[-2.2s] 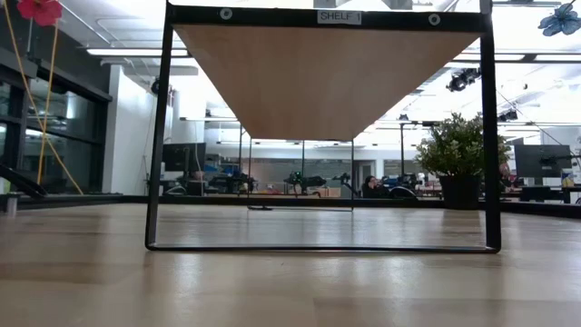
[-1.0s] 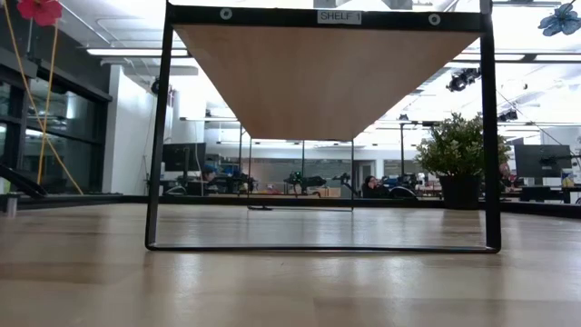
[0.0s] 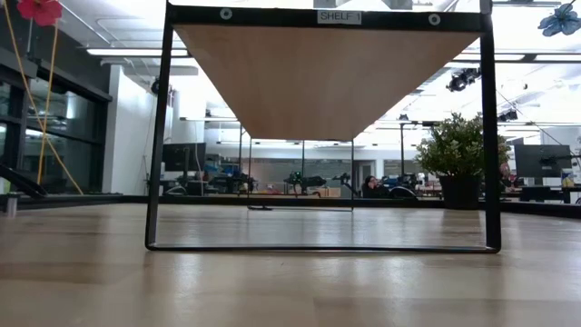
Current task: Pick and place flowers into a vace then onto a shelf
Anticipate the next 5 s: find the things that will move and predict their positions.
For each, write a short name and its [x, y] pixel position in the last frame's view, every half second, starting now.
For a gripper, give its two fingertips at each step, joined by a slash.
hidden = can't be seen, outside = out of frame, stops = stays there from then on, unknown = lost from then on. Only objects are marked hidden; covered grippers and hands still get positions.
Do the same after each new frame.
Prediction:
blue artificial flower: [561, 20] [575, 15] stops

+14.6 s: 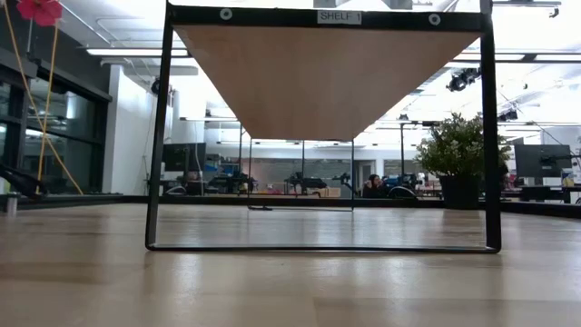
red flowers with green stems: [39, 10] [39, 10] [39, 10] [39, 10] [35, 10] [25, 11] [16, 13] stops

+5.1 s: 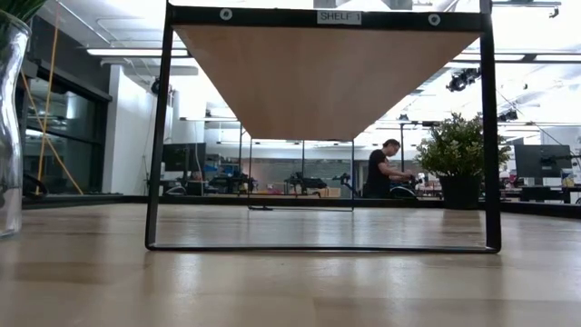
clear glass vase: [7, 127] [7, 127] [7, 127] [7, 127] [7, 127] [7, 127] [9, 128] [17, 131] [26, 135] stops
red flowers with green stems: [14, 13] [14, 13] [14, 13] [14, 13] [14, 13] [14, 13] [16, 16] [29, 31] [43, 46] stops
robot's left gripper: outside outside outside outside outside outside outside [30, 117]/[71, 98] outside/[3, 87] outside/[13, 74] outside

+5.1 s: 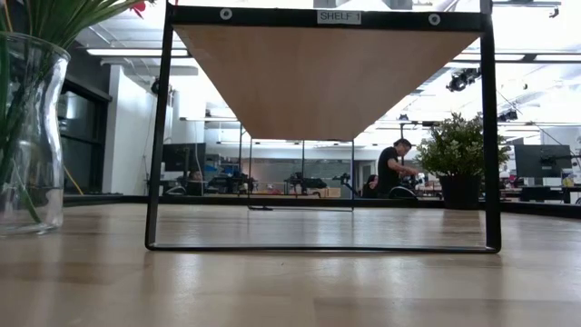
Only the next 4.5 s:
clear glass vase: [27, 135] [27, 135] [29, 135] [40, 139] [54, 144] [59, 144] stops
red flowers with green stems: [45, 49] [45, 49] [47, 50] [61, 53] [77, 56] [84, 55] [84, 55] [82, 55] [84, 55] [87, 55]
robot's left gripper: outside/[11, 103] [5, 63]/[34, 22] [32, 99]/[67, 76] [55, 100]/[88, 80] [94, 108]/[132, 96] [110, 111]/[148, 103] [119, 103]/[154, 96] [111, 113]/[145, 109] [97, 124]/[131, 124] [113, 118]/[134, 116]

